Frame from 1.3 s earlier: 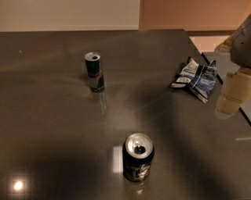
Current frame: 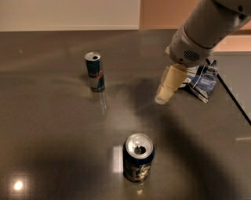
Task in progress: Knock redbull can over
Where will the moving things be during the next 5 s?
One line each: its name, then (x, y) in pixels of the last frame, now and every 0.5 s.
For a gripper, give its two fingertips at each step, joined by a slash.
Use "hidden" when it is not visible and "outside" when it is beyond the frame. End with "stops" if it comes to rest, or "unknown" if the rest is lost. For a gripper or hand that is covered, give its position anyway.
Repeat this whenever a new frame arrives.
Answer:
slim Red Bull can: (95, 72) (95, 72) (95, 72) (95, 72) (95, 72) (95, 72) (95, 72) (95, 72) (95, 71) (98, 68) (105, 65)
robot gripper: (160, 102)/(167, 52) (138, 96)/(150, 52) (116, 91)/(133, 53) (103, 87)/(123, 52) (93, 85)/(115, 52) (88, 83)/(110, 52) (85, 81)/(107, 52) (84, 73)/(95, 57) (84, 67)/(89, 60) (85, 64)/(90, 57) (91, 62)/(95, 56)

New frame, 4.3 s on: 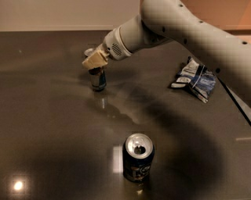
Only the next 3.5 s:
slim Red Bull can: (96, 70) (103, 66) (113, 69) (124, 77) (129, 85) (132, 93) (135, 101) (136, 101)
robot gripper: (84, 65)/(88, 58) (89, 63)/(94, 56) (100, 69)/(103, 61) (111, 80)/(113, 72) (117, 91)/(119, 82) (121, 101)/(121, 91) (124, 111)/(124, 101) (125, 113)/(124, 103)

